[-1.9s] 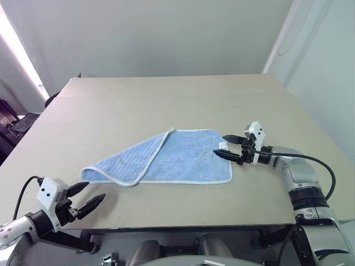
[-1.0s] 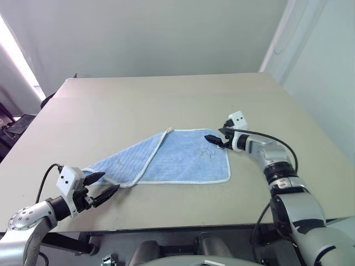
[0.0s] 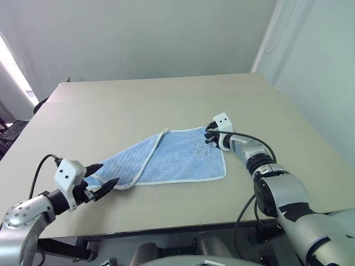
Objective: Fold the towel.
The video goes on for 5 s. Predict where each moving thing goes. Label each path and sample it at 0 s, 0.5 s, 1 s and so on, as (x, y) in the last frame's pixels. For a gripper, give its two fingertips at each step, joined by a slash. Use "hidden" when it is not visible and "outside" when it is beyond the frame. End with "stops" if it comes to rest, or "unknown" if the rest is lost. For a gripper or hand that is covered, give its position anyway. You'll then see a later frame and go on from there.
light blue towel: (163, 159) (162, 159) (162, 158) (154, 132) (161, 96) (159, 131) (157, 163) (162, 163) (165, 161) stops
left gripper: (104, 165)/(119, 178) (116, 174)/(124, 182) (124, 182)/(127, 185) (83, 112)/(85, 114) (78, 89)/(80, 91) (75, 136)/(77, 138) (72, 173)/(74, 175) (85, 157)/(88, 160) (92, 148)/(100, 156) (90, 137)/(106, 152) (121, 161)/(133, 180)
right gripper: (206, 132)/(204, 135) (206, 132)/(204, 134) (206, 131)/(205, 134) (210, 98)/(208, 100) (221, 71)/(219, 73) (224, 116)/(222, 118) (227, 157)/(225, 159) (228, 147)/(226, 149) (228, 145)/(221, 151) (240, 139)/(237, 140) (242, 161)/(247, 167)

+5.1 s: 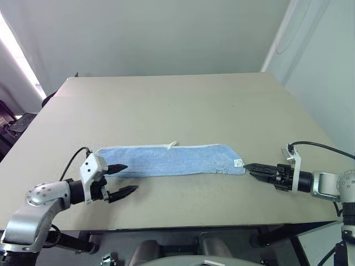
light blue towel: (165, 161) (163, 161) (160, 161) (160, 161) (161, 161) (185, 161) (176, 160) (170, 161) (168, 162) stops
left gripper: (128, 166)/(139, 186) (131, 168)/(142, 187) (131, 167)/(142, 187) (132, 165)/(143, 185) (133, 163)/(144, 182) (131, 160)/(142, 178) (129, 162)/(140, 180) (130, 162)/(141, 180) (129, 161)/(141, 179) (126, 160)/(139, 177) (119, 160)/(131, 175)
right gripper: (243, 166)/(249, 172) (235, 162)/(241, 171) (227, 156)/(232, 166) (227, 156)/(230, 162) (230, 156)/(231, 158) (250, 151)/(250, 153) (216, 151)/(215, 153) (185, 158)/(184, 160) (176, 150)/(173, 161) (178, 138)/(172, 150) (173, 152)/(169, 167)

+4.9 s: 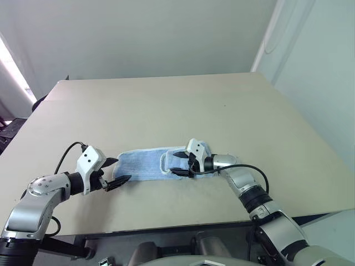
light blue towel: (168, 162) (168, 162) (168, 162) (168, 162) (169, 163) (141, 165) (149, 164) (156, 163) (159, 162) stops
left gripper: (119, 160)/(131, 176) (122, 163)/(130, 173) (125, 166)/(129, 170) (130, 169)/(134, 171) (129, 173)/(130, 175) (97, 171)/(99, 172) (125, 166)/(127, 167) (151, 162)/(153, 164) (164, 161)/(168, 167) (167, 150)/(174, 159) (168, 142)/(175, 154)
right gripper: (172, 154)/(170, 169) (174, 144)/(168, 157) (175, 135)/(166, 145) (180, 132)/(169, 141) (181, 133)/(169, 141) (183, 132)/(172, 141) (187, 141)/(180, 155) (191, 148)/(186, 167) (193, 149)/(187, 167) (196, 148)/(188, 165) (200, 143)/(189, 160)

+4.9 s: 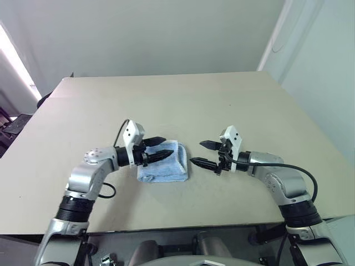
light blue towel: (161, 162) (165, 163) (164, 163) (162, 163) (159, 163) (156, 163) (153, 143) (156, 131) (161, 138) stops
left gripper: (166, 139)/(174, 151) (175, 154)/(181, 166) (167, 146)/(173, 161) (156, 144)/(162, 160) (151, 147)/(158, 162) (146, 149)/(155, 164) (125, 141)/(136, 155) (102, 138)/(116, 148) (99, 152)/(112, 161) (102, 158)/(115, 167) (103, 161)/(116, 169)
right gripper: (199, 143)/(189, 160) (201, 145)/(191, 160) (193, 154)/(189, 160) (186, 160)/(185, 162) (178, 162)/(178, 164) (170, 164)/(171, 166) (163, 144)/(164, 145) (164, 132)/(166, 134) (169, 142)/(172, 145) (175, 137)/(181, 142) (189, 137)/(193, 148)

